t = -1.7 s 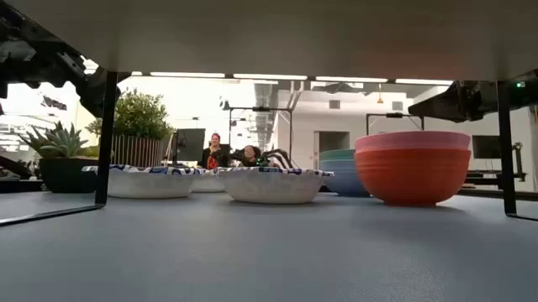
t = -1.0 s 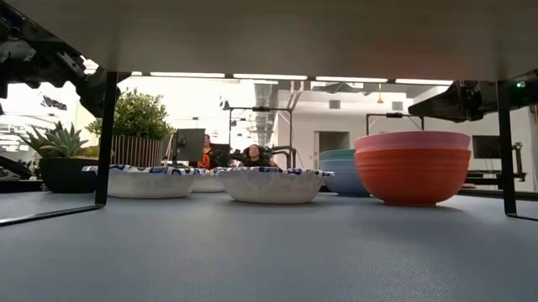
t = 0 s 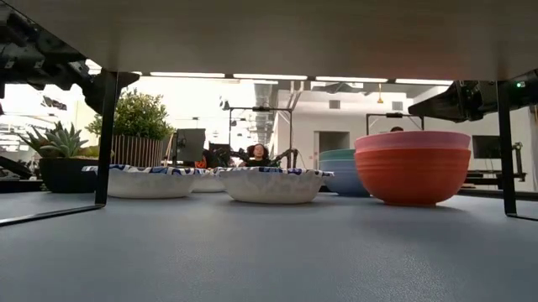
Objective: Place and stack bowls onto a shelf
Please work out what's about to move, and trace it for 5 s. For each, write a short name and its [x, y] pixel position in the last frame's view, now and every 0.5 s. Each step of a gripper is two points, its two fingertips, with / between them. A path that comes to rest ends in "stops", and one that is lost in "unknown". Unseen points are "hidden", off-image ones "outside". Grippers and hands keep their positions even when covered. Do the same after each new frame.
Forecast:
right gripper: [409, 112]/[409, 107] outside outside outside outside outside [271, 167]/[266, 162] [280, 180]/[274, 176] [283, 169]/[279, 167] outside outside

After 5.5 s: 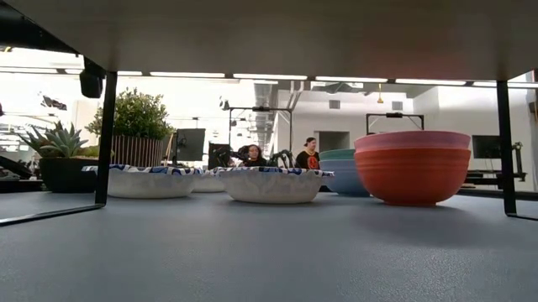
white paper bowl with patterned rim: [144, 182] [144, 182] [144, 182] [144, 182] [144, 182] [144, 182] [144, 182] [144, 182] [144, 182] [143, 178] [137, 159]
left gripper: outside outside outside outside outside outside outside [111, 107]/[121, 107] [101, 152]/[117, 145] [93, 180]/[109, 167] [112, 159]/[122, 143]

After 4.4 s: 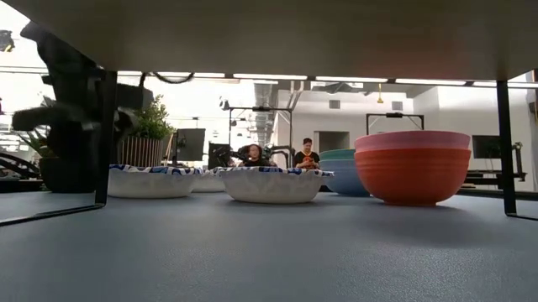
white paper bowl with patterned rim: [144, 182] [138, 163] [146, 128] [173, 67] hidden hidden hidden hidden hidden hidden hidden
left gripper: [89, 185]/[106, 171] [108, 164]/[120, 148] [119, 151]/[128, 134] outside outside outside outside outside outside outside outside

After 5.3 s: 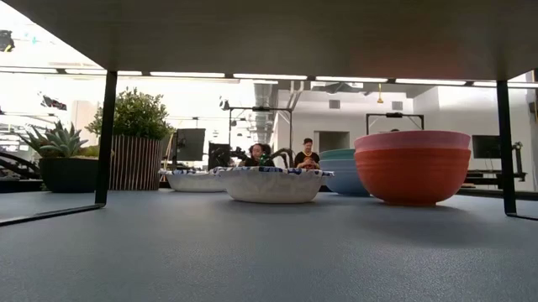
left gripper: outside outside outside outside outside outside outside outside [180, 115]/[192, 113] [176, 140]/[188, 135] [171, 165]/[182, 159]

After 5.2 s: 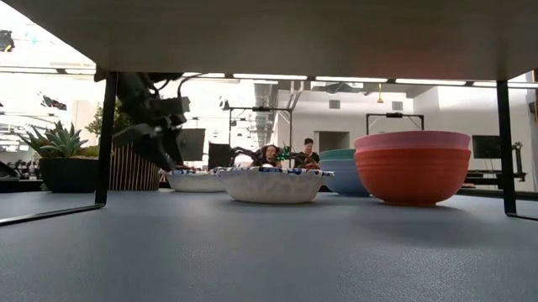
white paper bowl with patterned rim: [199, 180] [202, 176] [194, 164] [185, 122] [197, 81] hidden hidden hidden hidden hidden hidden
left gripper: [170, 171]/[181, 165] [164, 190]/[174, 177] [167, 175]/[172, 165] [162, 143]/[166, 134] outside outside outside outside outside outside outside

